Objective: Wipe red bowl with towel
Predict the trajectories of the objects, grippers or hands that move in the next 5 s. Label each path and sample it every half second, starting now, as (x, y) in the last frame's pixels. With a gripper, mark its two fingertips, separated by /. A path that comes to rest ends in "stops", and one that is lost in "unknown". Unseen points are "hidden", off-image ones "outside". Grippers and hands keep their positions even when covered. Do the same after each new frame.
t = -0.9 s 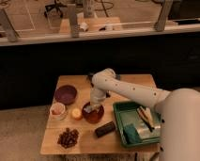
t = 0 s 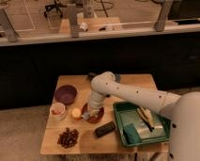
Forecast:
red bowl: (93, 112) (93, 112) (94, 112) (94, 109) (94, 109) (93, 110) (92, 110) (91, 110) (88, 111) (87, 112) (89, 112)
small grey towel: (87, 116) (91, 113) (93, 110) (89, 107) (88, 110) (90, 111) (90, 110) (86, 110) (84, 116) (88, 117) (88, 111)
yellow-red apple: (77, 114) (77, 114) (77, 114) (77, 114) (77, 114) (76, 115) (76, 115) (75, 115) (73, 117) stops
robot's right gripper: (91, 115)/(91, 114) (96, 114)/(96, 113) (97, 109)/(97, 108) (92, 106)/(92, 105) (91, 112)/(91, 111) (94, 115)/(93, 114) (94, 109)/(94, 108) (89, 108)/(89, 107) (87, 115)/(87, 114) (93, 116)/(92, 115) (92, 110)/(92, 109)

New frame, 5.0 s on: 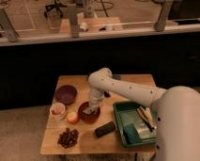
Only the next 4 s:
red bowl: (89, 112) (89, 112) (89, 112) (88, 111) (88, 111) (88, 110) (85, 109) (90, 112) (93, 112)
small grey towel: (88, 111) (84, 111) (82, 114) (83, 117) (82, 113) (80, 110) (81, 115) (90, 111) (98, 101)
robot's right gripper: (92, 110)/(92, 109) (87, 108)/(86, 107) (86, 115)/(85, 114) (92, 116)/(91, 115) (92, 109)/(92, 108) (85, 107)/(84, 106) (84, 114)/(84, 113) (95, 111)/(94, 110) (104, 101)/(103, 100)

